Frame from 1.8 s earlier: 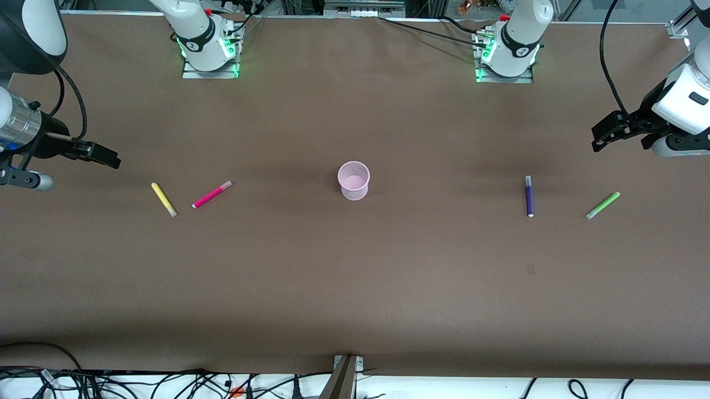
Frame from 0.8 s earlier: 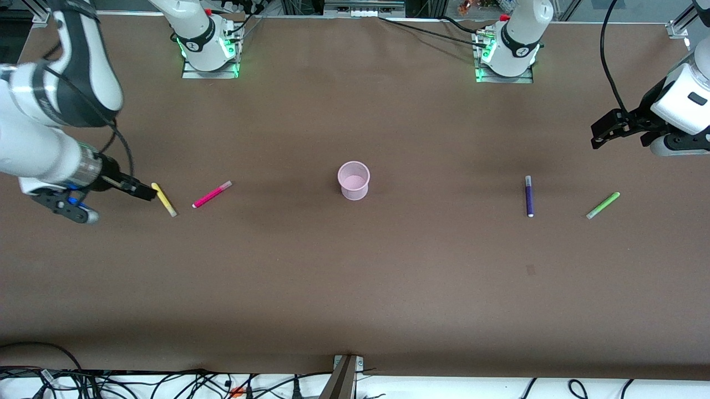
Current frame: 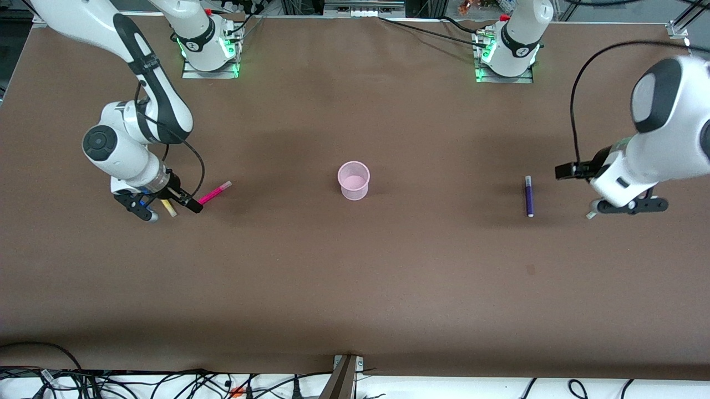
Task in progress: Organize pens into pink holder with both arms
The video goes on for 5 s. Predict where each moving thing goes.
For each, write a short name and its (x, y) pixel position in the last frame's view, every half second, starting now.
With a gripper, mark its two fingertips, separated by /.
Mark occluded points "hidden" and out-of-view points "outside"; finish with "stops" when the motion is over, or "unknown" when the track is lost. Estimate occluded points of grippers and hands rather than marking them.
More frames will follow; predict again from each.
pink pen: (212, 195) (212, 195) (212, 195) (212, 194) (219, 188) (234, 182) (276, 184) (300, 187) (324, 190) (339, 189) (339, 181)
purple pen: (529, 196) (529, 196) (529, 196) (528, 196) (527, 196) (526, 196) (526, 196) (530, 195) (534, 194) (540, 192) (547, 188)
robot's left gripper: (559, 175)/(597, 174) (535, 199)/(569, 198) (518, 199)/(548, 200) (514, 206)/(544, 209) (521, 208)/(532, 209) (523, 208)/(529, 208) (524, 208)/(529, 209) (524, 208)/(530, 209) (529, 206)/(535, 206) (535, 204)/(541, 205) (544, 202)/(550, 204)
robot's right gripper: (178, 194)/(199, 209) (186, 197)/(206, 212) (191, 198)/(208, 211) (200, 204)/(203, 207) (202, 199)/(206, 203) (215, 194)/(219, 198) (259, 194)/(263, 199) (287, 205)/(291, 210) (312, 203)/(315, 208) (324, 191)/(327, 195) (319, 186)/(322, 190)

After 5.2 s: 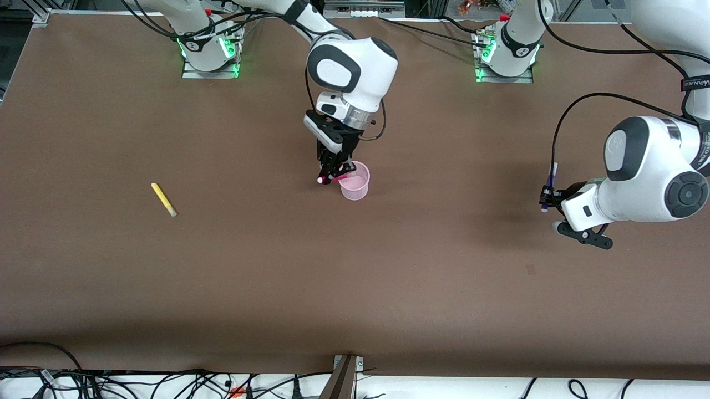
purple pen: (550, 187) (538, 185) (526, 182) (513, 180) (508, 175) (504, 171) (463, 182) (390, 193) (355, 193) (354, 190) (349, 189)
robot's left gripper: (542, 200)/(548, 203) (526, 198)/(531, 202) (513, 196)/(518, 200) (503, 191)/(507, 195) (513, 189)/(517, 194) (501, 181)/(504, 186) (460, 191)/(463, 196) (377, 201)/(381, 206) (339, 194)/(344, 197) (349, 193)/(354, 197) (341, 190)/(346, 194)
robot's right gripper: (322, 180)/(326, 184) (324, 173)/(328, 177) (326, 175)/(330, 179) (329, 178)/(332, 182) (327, 175)/(339, 186) (308, 164)/(332, 187) (203, 156)/(238, 176) (132, 161)/(172, 170) (120, 162)/(159, 169) (114, 162)/(153, 170) (107, 164)/(145, 172)

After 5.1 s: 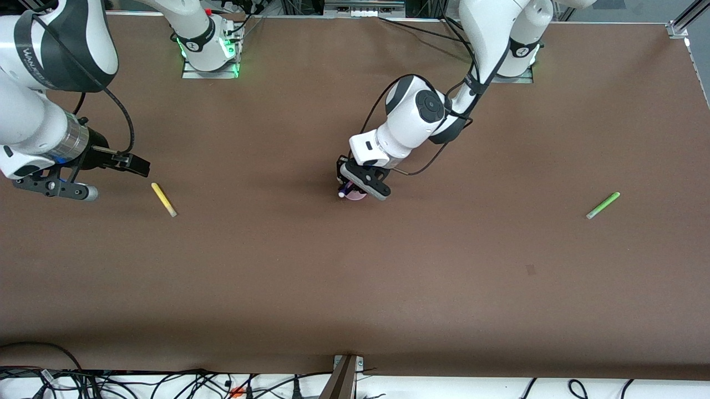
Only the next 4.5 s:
robot's left gripper: (339, 188)/(344, 191) (336, 179)/(358, 195) (400, 171)/(429, 189) (501, 169)/(538, 185) (568, 169)/(615, 179) (596, 155)/(641, 156) (578, 141)/(621, 142) (577, 145)/(621, 147) stops
robot's right gripper: (107, 165)/(145, 173) (99, 168)/(136, 174) (92, 168)/(129, 175) stops

